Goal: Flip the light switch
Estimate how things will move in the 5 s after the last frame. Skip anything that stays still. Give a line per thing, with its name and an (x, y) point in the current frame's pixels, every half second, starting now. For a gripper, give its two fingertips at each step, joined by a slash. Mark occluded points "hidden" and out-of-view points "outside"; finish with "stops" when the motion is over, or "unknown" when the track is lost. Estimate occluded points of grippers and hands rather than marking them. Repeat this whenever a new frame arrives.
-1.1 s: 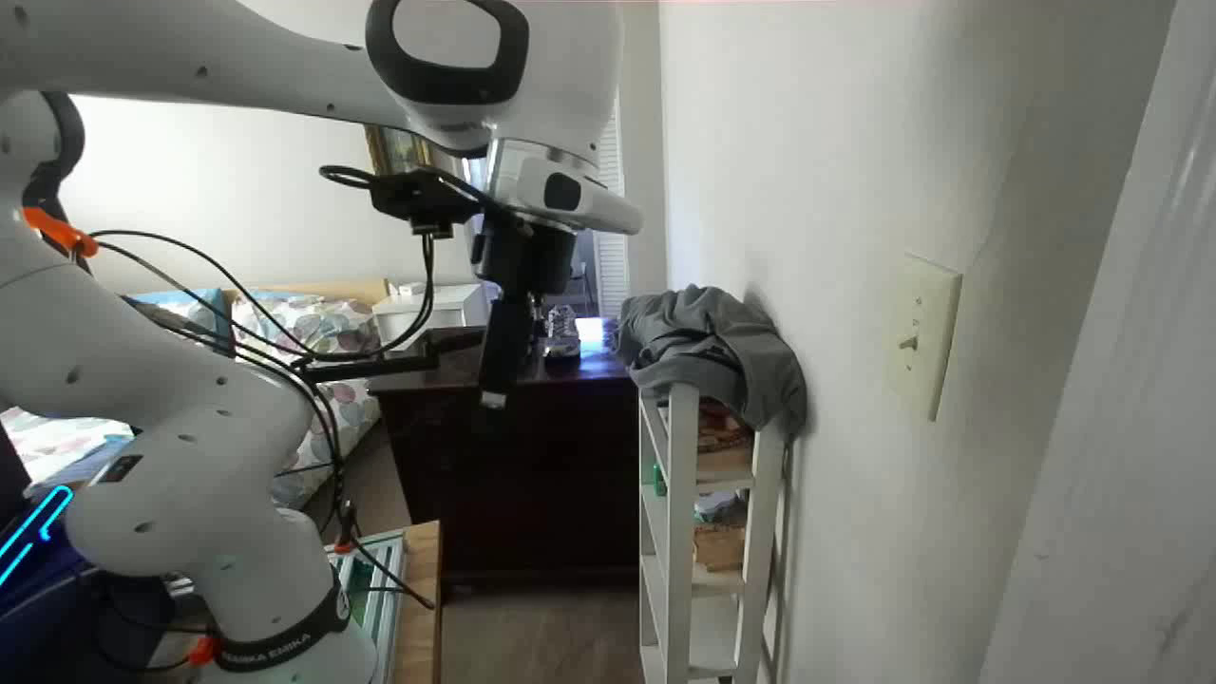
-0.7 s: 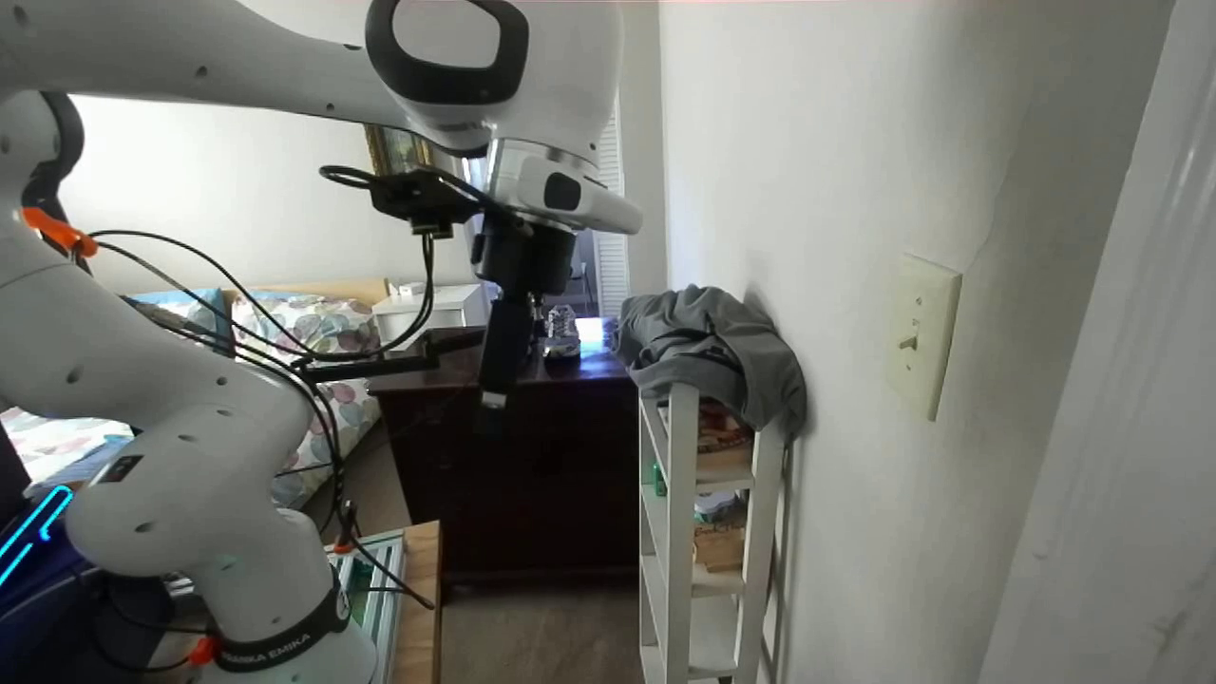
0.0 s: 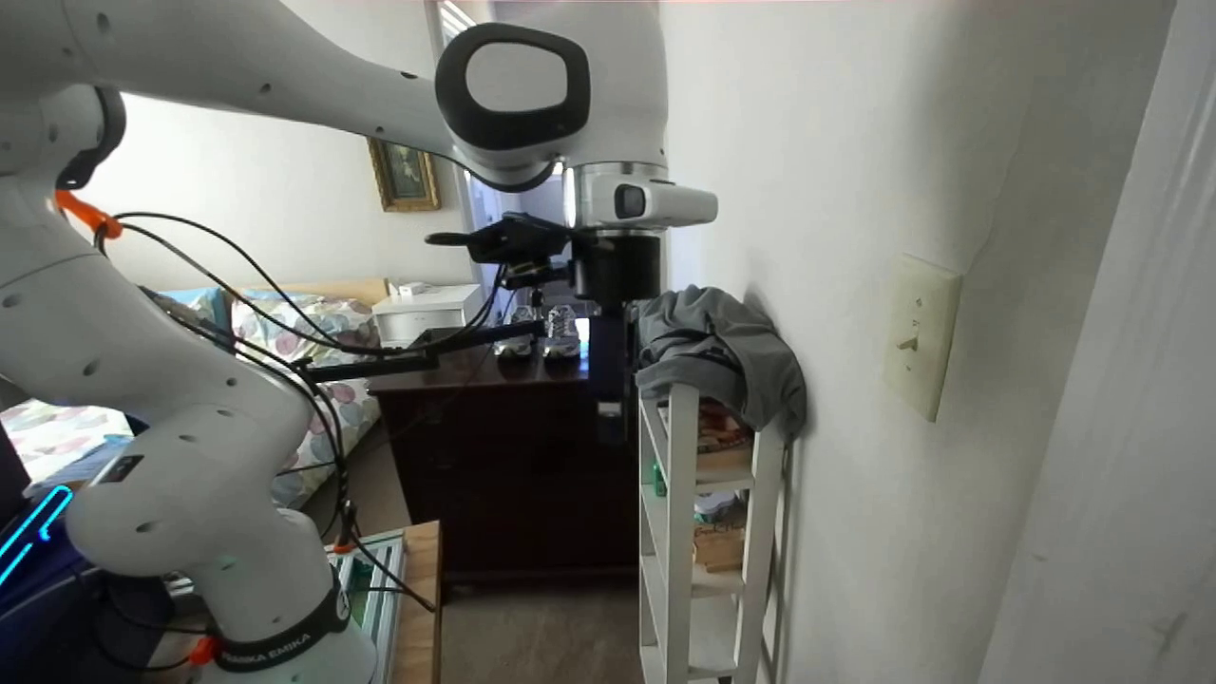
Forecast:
gripper: (610, 443)/(622, 415) (700, 407)/(709, 377) (772, 378)/(771, 337) (802, 380)/(804, 316) (812, 374)/(811, 302) (832, 361)/(825, 291) (852, 350)/(837, 278) (867, 376)/(854, 297) (873, 379)/(860, 296) (885, 375)/(871, 290) (892, 363)/(877, 278)

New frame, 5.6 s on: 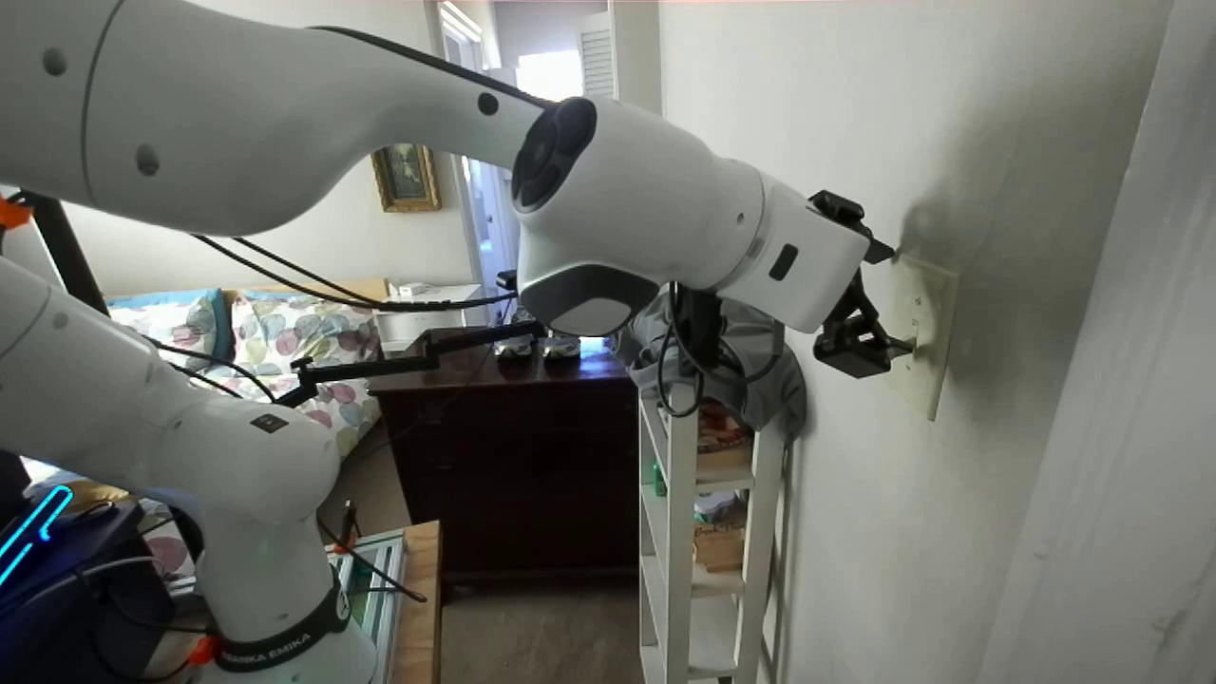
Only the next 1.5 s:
gripper: (900, 349)/(885, 262) (900, 346)/(886, 257) (916, 289)/(895, 196) (876, 337)/(861, 255)

